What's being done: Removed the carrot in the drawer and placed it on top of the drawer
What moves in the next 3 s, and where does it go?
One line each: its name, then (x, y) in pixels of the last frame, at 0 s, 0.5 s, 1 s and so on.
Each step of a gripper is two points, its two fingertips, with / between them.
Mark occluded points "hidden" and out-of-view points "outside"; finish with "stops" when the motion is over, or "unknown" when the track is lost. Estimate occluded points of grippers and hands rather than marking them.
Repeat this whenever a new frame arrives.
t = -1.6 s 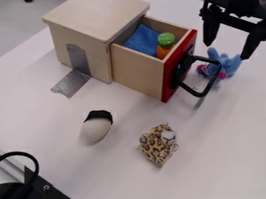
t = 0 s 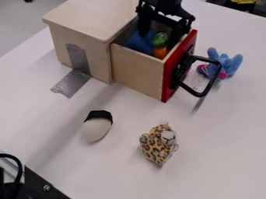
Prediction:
orange toy carrot with green top: (160, 47) (160, 46) (160, 46) (127, 23) (95, 0) (83, 6) (84, 11)
black robot gripper: (143, 36)/(170, 49) (146, 37)/(170, 48) (149, 39)/(170, 46) outside outside outside outside

